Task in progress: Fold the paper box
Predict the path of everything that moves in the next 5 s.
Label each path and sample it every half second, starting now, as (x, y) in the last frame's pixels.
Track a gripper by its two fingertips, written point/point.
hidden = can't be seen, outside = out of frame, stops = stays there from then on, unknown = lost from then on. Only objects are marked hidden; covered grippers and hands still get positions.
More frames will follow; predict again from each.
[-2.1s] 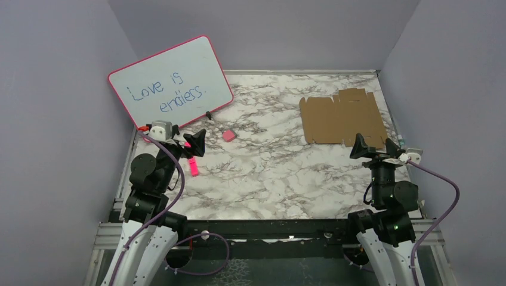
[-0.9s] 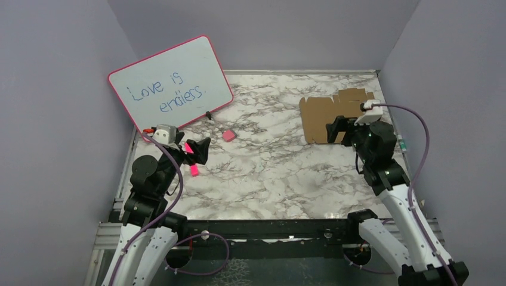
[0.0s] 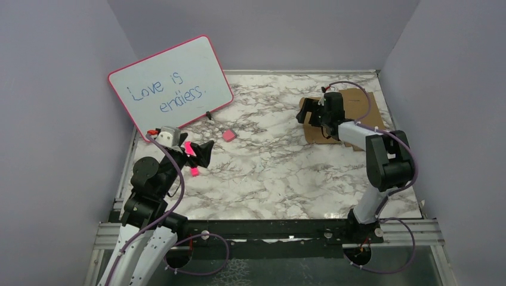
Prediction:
brown cardboard box blank: (342, 119) (341, 119) (299, 142) (282, 154) (283, 157) (286, 169) stops
robot's left gripper: (189, 133)/(213, 140) (190, 133)/(214, 141) (191, 134)/(214, 141) (193, 134)/(217, 141) (196, 135)/(219, 142) (207, 139)/(228, 143) (217, 148)/(235, 145) (226, 150)/(239, 147) (231, 151)/(241, 147) (236, 150)/(242, 148) (240, 146)/(242, 145)
robot's right gripper: (298, 116)/(316, 119) (291, 123)/(307, 126) (269, 168)/(285, 165) (263, 167)/(281, 162) (254, 155)/(273, 149) (263, 177)/(282, 171) (279, 132)/(298, 127) (285, 118)/(298, 117) (283, 121)/(292, 120) (286, 124)/(291, 124) (290, 128)/(290, 128)

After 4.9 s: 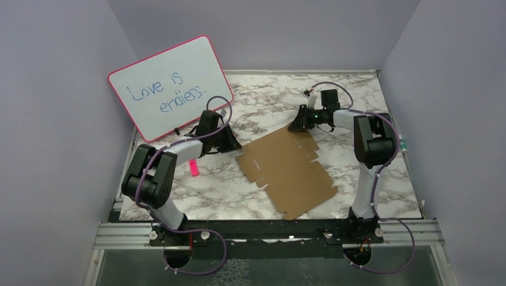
brown cardboard box blank: (286, 171) (287, 171) (286, 172) (286, 173) (286, 173) (286, 173) (286, 173) (286, 173) (286, 174) (270, 174) (265, 174)
robot's left gripper: (240, 147)/(241, 146) (246, 141)/(247, 140) (258, 133)/(259, 132) (256, 132)/(257, 132) (255, 131)/(259, 131) (235, 134)/(247, 133) (237, 155)/(246, 153) (243, 157)/(244, 157) (247, 153)/(247, 153) (237, 145)/(237, 145) (233, 145)/(233, 145)
robot's right gripper: (289, 128)/(290, 128) (296, 129)/(296, 129) (300, 129)/(301, 129) (303, 134)/(304, 134) (302, 134)/(305, 133) (297, 134)/(310, 132) (285, 156)/(297, 154) (281, 159)/(292, 159) (273, 161)/(283, 161) (259, 162)/(269, 162) (263, 160)/(275, 160)

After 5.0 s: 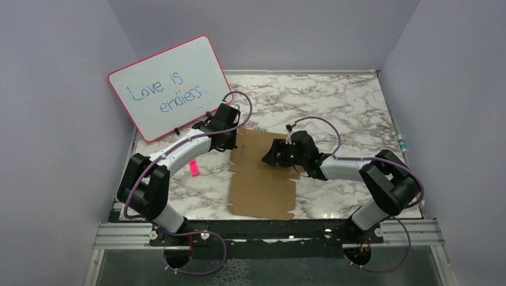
robot's left gripper: (232, 145)/(232, 145) (239, 148)/(240, 148) (221, 146)/(228, 146) (225, 148)/(230, 147) (223, 151)/(227, 150) (231, 150)/(231, 150) (241, 148)/(241, 148) (245, 153)/(248, 153) (243, 145)/(250, 147) (248, 154)/(261, 157) (257, 159)/(269, 161)
robot's right gripper: (263, 159)/(275, 159) (261, 159)/(273, 159) (261, 159)/(272, 159) (260, 159)/(271, 159) (260, 159)/(271, 159) (260, 159)/(271, 159) (259, 159)/(271, 159) (260, 159)/(271, 159) (265, 156)/(279, 154) (292, 152)/(307, 155) (299, 159)/(309, 162)

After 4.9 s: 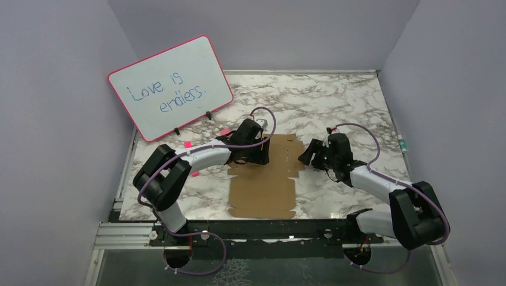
robot's left gripper: (257, 158)/(269, 161) (258, 160)/(270, 162) (263, 159)/(274, 161) (266, 158)/(277, 159) (267, 158)/(278, 158) (265, 159)/(276, 160) (248, 147)/(262, 148) (226, 173)/(240, 169) (232, 177)/(245, 172) (235, 173)/(244, 170) (234, 170)/(244, 168)
robot's right gripper: (299, 158)/(311, 161) (301, 161)/(301, 161) (301, 154)/(301, 154) (301, 153)/(301, 153) (298, 154)/(299, 153) (293, 151)/(298, 150) (281, 155)/(292, 153) (265, 169)/(275, 167) (261, 173)/(270, 172) (257, 172)/(266, 171) (255, 171)/(263, 170)

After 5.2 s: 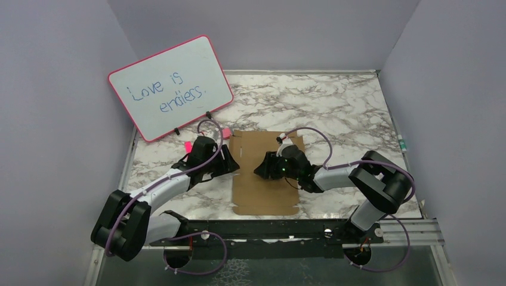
robot's left gripper: (229, 169)/(239, 166) (231, 168)/(236, 166) (236, 167)/(237, 166) (245, 167)/(246, 167) (239, 156)/(247, 155) (248, 160)/(260, 160) (253, 164)/(264, 164) (256, 164)/(267, 164) stops
robot's right gripper: (255, 171)/(263, 170) (255, 171)/(263, 170) (255, 171)/(263, 170) (255, 171)/(263, 170) (265, 165)/(275, 163) (293, 168)/(305, 170) (292, 173)/(302, 175) (292, 172)/(296, 173) (287, 169)/(292, 170) (297, 175)/(304, 177) (292, 175)/(298, 176)

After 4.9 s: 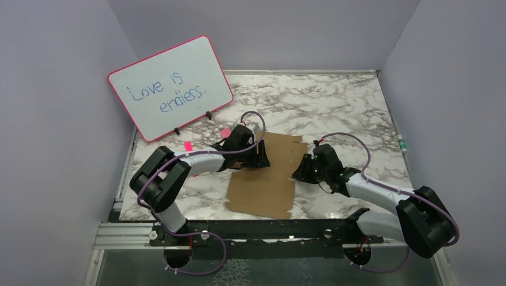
brown cardboard box blank: (265, 174) (263, 174) (263, 174) (263, 173) (263, 172) (263, 172) (263, 172) (258, 172) (258, 171) (256, 171) (257, 160)
robot's left gripper: (258, 164)/(270, 165) (259, 164)/(270, 164) (260, 164)/(271, 164) (258, 164)/(269, 165) (231, 140)/(245, 139) (225, 140)/(238, 140) (231, 144)/(233, 144) (230, 140)/(230, 140) (231, 138)/(231, 138) (232, 137)/(232, 137) (228, 132)/(232, 133)
robot's right gripper: (293, 175)/(298, 176) (286, 170)/(290, 171) (282, 172)/(286, 173) (279, 164)/(289, 165) (275, 151)/(290, 149) (271, 148)/(286, 143) (267, 144)/(282, 138) (266, 133)/(276, 126) (269, 136)/(275, 130) (271, 135)/(271, 135) (277, 126)/(277, 126)

